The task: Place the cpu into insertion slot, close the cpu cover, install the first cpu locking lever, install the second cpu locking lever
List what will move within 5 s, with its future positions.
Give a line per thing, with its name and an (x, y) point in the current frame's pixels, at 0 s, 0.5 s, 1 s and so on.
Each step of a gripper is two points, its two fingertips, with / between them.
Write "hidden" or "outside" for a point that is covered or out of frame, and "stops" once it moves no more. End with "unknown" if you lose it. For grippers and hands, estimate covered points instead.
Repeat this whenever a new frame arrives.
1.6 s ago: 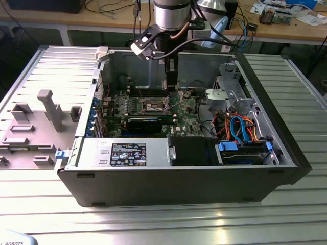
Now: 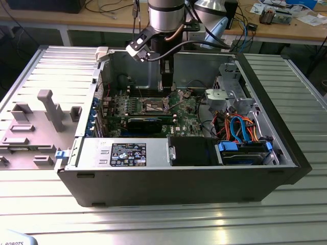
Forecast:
square CPU chip: (167, 87) (167, 88) (167, 88) (167, 89) (166, 89) (166, 90) (166, 90) (166, 91) (165, 92) stops
gripper: (168, 92)/(168, 82) (167, 94)/(167, 84) (167, 94)/(167, 84) (167, 94)/(167, 84) (166, 95)/(166, 85) (166, 96)/(166, 86) (166, 96)/(166, 87) (166, 97)/(166, 87) stops

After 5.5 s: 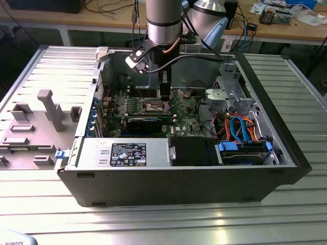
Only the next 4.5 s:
square CPU chip: (165, 94) (164, 96) (164, 98) (163, 99) stops
gripper: (165, 100)/(165, 90) (165, 103)/(164, 93) (164, 104)/(164, 94) (164, 106)/(164, 96) stops

